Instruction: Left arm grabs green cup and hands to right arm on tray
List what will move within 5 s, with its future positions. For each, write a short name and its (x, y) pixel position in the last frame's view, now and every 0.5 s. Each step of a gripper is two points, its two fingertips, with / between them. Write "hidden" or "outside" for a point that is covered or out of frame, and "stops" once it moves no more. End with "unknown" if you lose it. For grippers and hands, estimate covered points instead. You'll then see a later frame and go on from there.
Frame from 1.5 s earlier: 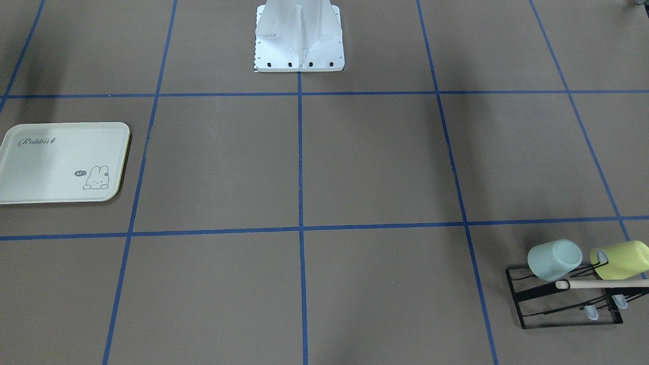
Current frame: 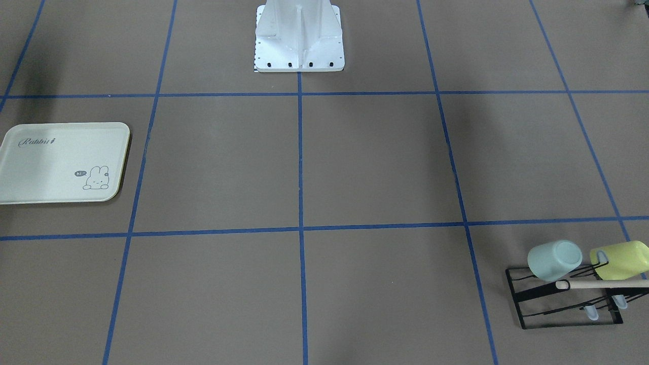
pale green cup: (555, 260) (555, 260) (555, 260) (555, 260) (555, 260) (555, 260) (558, 258) (572, 251) (586, 245) (593, 214) (561, 164)
robot's left gripper: outside outside outside/(624, 224) (622, 253)/(574, 239) (599, 256)/(552, 245) (579, 260)/(534, 249) (575, 261)/(535, 250) (577, 262)/(545, 253) (601, 251)/(566, 241) (631, 207)/(594, 194) (580, 177)/(547, 164)
robot's right gripper: outside outside (24, 154)/outside (50, 156)/(6, 177) (51, 155)/(7, 176) (52, 155)/(8, 176) (52, 155)/(8, 177) (52, 155)/(8, 176) (52, 155)/(8, 176) (58, 156)/(14, 178) (94, 145)/(56, 171)

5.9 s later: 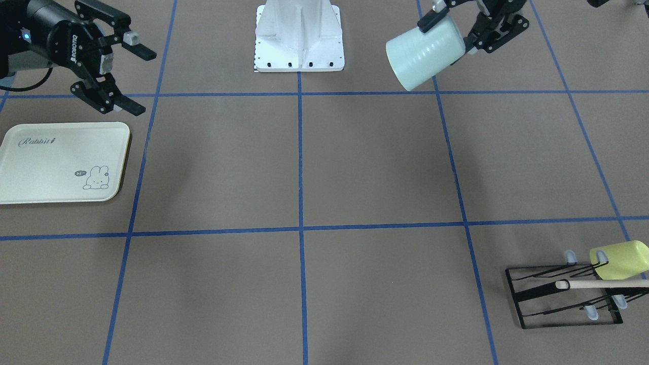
pale green cup: (426, 52) (354, 20) (308, 0) hidden hidden hidden hidden hidden hidden hidden hidden
robot's left gripper: (443, 62)/(419, 33) (375, 22)/outside outside outside outside outside outside outside outside outside outside
robot's right gripper: (153, 58)/(144, 110) outside/(203, 39) outside outside outside outside outside outside outside outside outside

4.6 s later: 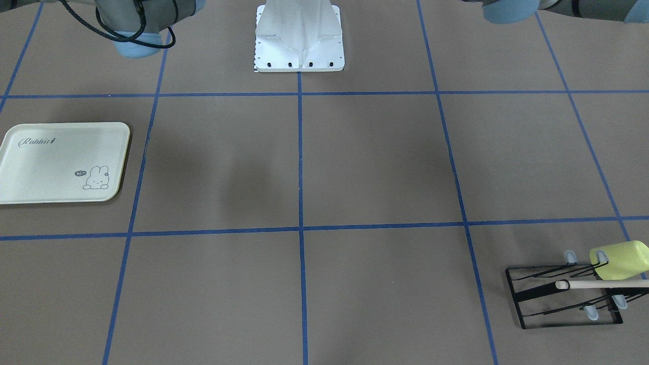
pale green cup: hidden hidden (274, 0) (253, 37) (214, 104) (140, 131) (62, 153) (15, 160) (5, 150) (4, 148) (10, 154)
robot's left gripper: outside outside outside outside (334, 41)/outside (369, 107)/(337, 77) (462, 146)/(422, 129) (591, 157)/(543, 144) outside/(616, 126) outside outside
robot's right gripper: outside outside outside outside (215, 89)/(215, 92) (86, 132)/(84, 133) (28, 160)/(26, 160) (10, 158)/(7, 158) outside outside (15, 149)/(12, 150)

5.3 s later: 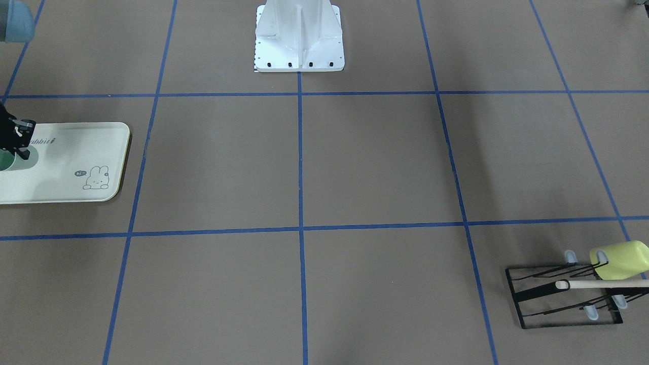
pale green cup: (14, 158) (17, 160) (22, 162) (36, 162) (38, 162) stops
robot's right gripper: (28, 156)/(25, 157) (39, 163)/(37, 163) (34, 164)/(32, 164) (50, 166)/(47, 166) (56, 166)/(46, 164) (72, 159)/(33, 153) (46, 144)/(1, 143) outside outside outside outside

